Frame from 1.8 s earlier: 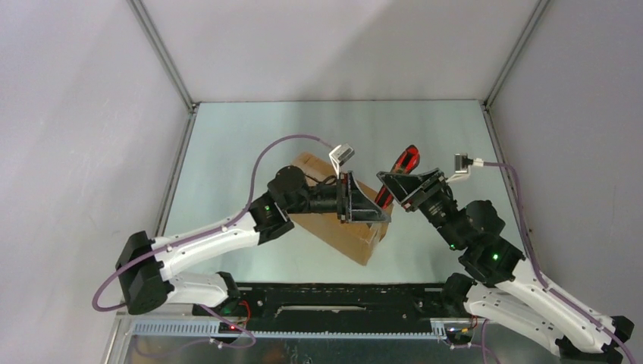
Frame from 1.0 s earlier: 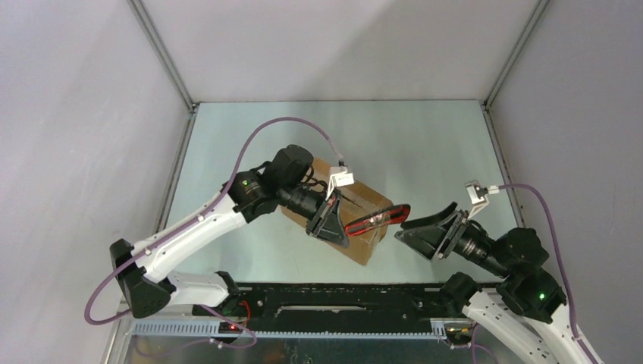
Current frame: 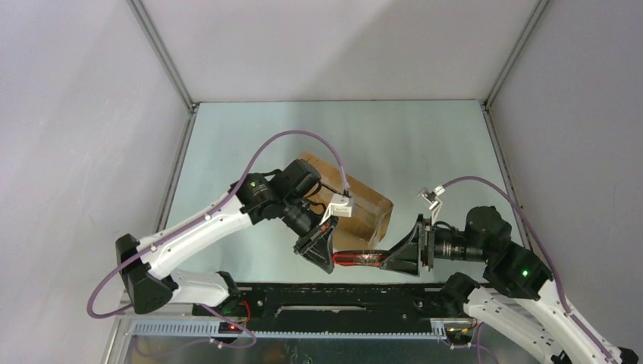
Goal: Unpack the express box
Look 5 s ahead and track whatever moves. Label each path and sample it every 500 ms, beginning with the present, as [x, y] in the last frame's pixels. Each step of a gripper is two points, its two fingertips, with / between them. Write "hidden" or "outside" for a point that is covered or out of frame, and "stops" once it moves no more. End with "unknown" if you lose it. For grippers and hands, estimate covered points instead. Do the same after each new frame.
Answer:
brown cardboard box: [336, 206] [336, 206] [336, 206] [336, 206] [336, 206] [336, 206] [333, 205] [324, 198] [324, 196] [317, 191] [299, 185]
red and black utility knife: [365, 258] [367, 260] [373, 257] [407, 242] [416, 250] [410, 250] [406, 248] [398, 241] [400, 240] [394, 228] [394, 193]
robot's left gripper: [332, 270]/[332, 270] [333, 271]/[333, 271] [341, 249]/[339, 268] [334, 196]/[349, 219] [341, 188]/[350, 221] [334, 198]/[337, 232] [349, 203]/[346, 236] [335, 198]/[338, 221] [336, 198]/[340, 218] [328, 194]/[333, 213] [312, 186]/[320, 204]
robot's right gripper: [379, 263]/[384, 254] [373, 272]/[375, 266] [377, 265]/[379, 263] [413, 256]/[415, 255] [419, 265]/[421, 265] [414, 263]/[416, 264] [410, 261]/[412, 262] [405, 249]/[407, 250] [400, 255]/[402, 256] [391, 242]/[393, 243] [395, 205]/[396, 207]

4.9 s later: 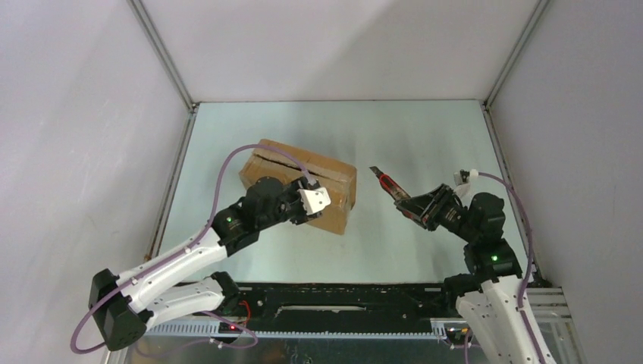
red and black utility knife: [395, 192] [390, 202] [384, 211] [383, 214] stops
robot's right gripper: [396, 202]/[397, 204] [389, 232]/[390, 233] [387, 222]/[387, 224] [388, 222]/[388, 224] [385, 222]/[385, 224] [387, 222]/[387, 224] [381, 224]/[381, 226] stops

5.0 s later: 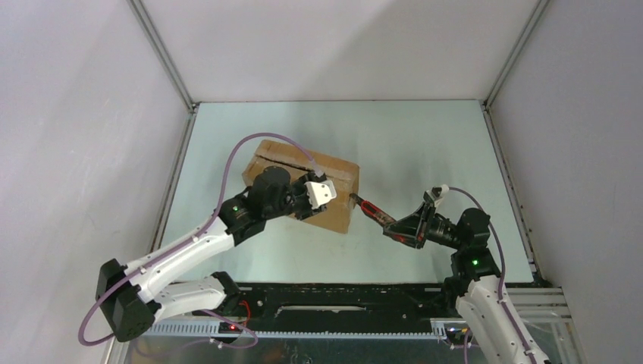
red and black utility knife: [382, 218] [380, 221] [379, 223] [382, 220] [381, 205] [375, 198] [369, 200] [373, 213] [374, 209] [383, 202] [394, 194]
robot's left gripper: [321, 188]/[326, 203] [323, 188]/[328, 202] [323, 189]/[328, 203] [320, 187]/[329, 216] [333, 174]/[350, 188] [353, 174]/[361, 168] [361, 168]/[361, 168] [368, 178]/[368, 178] [366, 173]/[366, 173] [359, 176]/[370, 171] [289, 191]/[312, 180]
robot's right gripper: [383, 228]/[383, 230] [380, 235]/[380, 237] [381, 238]/[381, 240] [387, 238]/[388, 239] [387, 222]/[388, 222] [376, 211]/[377, 211] [364, 203]/[371, 205] [355, 189]/[357, 191] [352, 199]/[353, 200] [362, 192]/[362, 194] [380, 189]/[382, 191]

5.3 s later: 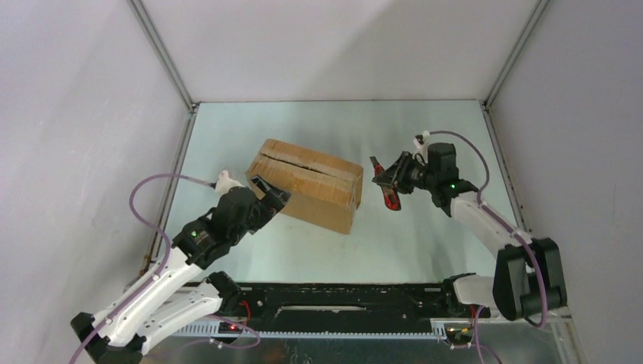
brown cardboard box: [306, 185] [300, 187] [296, 191] [294, 190] [292, 190] [290, 189] [294, 191] [297, 194] stops
red and black utility knife: [387, 185] [365, 201] [355, 210] [355, 211] [355, 212] [359, 231] [349, 248] [337, 257] [333, 258] [332, 262] [334, 266]
robot's left gripper: [268, 211]/[287, 193] [260, 200]/[278, 179] [272, 209]/[294, 189] [275, 211]/[298, 190] [278, 208]/[301, 190] [281, 211]/[298, 197] [282, 212]/[299, 197] [284, 216]/[301, 201] [285, 218]/[302, 204] stops
robot's right gripper: [374, 179]/[377, 181] [352, 197]/[356, 197] [342, 207]/[345, 208] [334, 211]/[338, 211] [330, 215]/[334, 215] [346, 223]/[349, 223] [337, 265]/[338, 265] [318, 258]/[319, 259] [315, 260]/[317, 260] [314, 266]/[315, 266] [311, 267]/[312, 267]

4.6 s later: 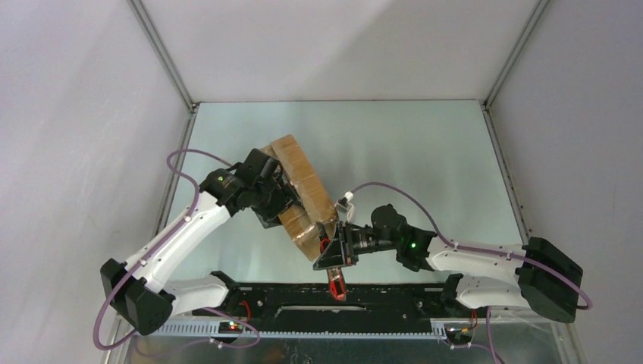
red and black utility knife: [332, 263] [334, 267] [347, 257] [353, 247] [346, 249] [344, 231] [342, 209] [342, 199] [345, 198] [368, 200] [387, 210]
robot's left gripper: [286, 220]/[302, 206] [284, 221]/[300, 207] [283, 215]/[308, 197] [278, 197]/[304, 186] [322, 206]/[333, 204] [338, 204]/[338, 204] [316, 173]/[316, 173] [314, 170]/[314, 170] [314, 172]/[314, 172] [302, 190]/[316, 179] [300, 193]/[325, 183]
robot's right gripper: [313, 266]/[315, 267] [310, 267]/[312, 268] [330, 261]/[332, 261] [337, 246]/[338, 245] [324, 251]/[325, 250] [324, 231]/[333, 229] [336, 220]/[344, 224] [341, 206]/[342, 208] [347, 202]/[347, 203] [371, 206]/[372, 207] [396, 221]/[397, 222]

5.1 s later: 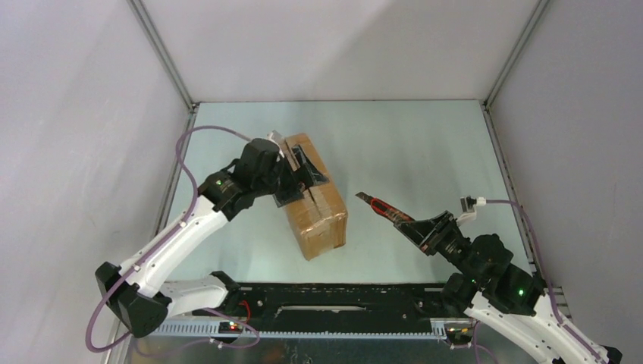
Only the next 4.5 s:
red and black utility knife: [391, 213] [386, 214] [377, 210] [385, 208] [377, 216] [373, 221] stops
robot's left gripper: [304, 194]/[326, 180] [317, 186]/[330, 165] [320, 186]/[330, 162] [334, 178]/[334, 178] [331, 177]/[331, 177] [329, 174]/[329, 174] [328, 172]/[328, 172] stops
robot's right gripper: [396, 222]/[397, 224] [389, 224]/[390, 225] [378, 219]/[379, 220] [386, 217]/[387, 219] [378, 228]/[379, 230] [378, 234]/[378, 235] [373, 233]/[373, 235] stops

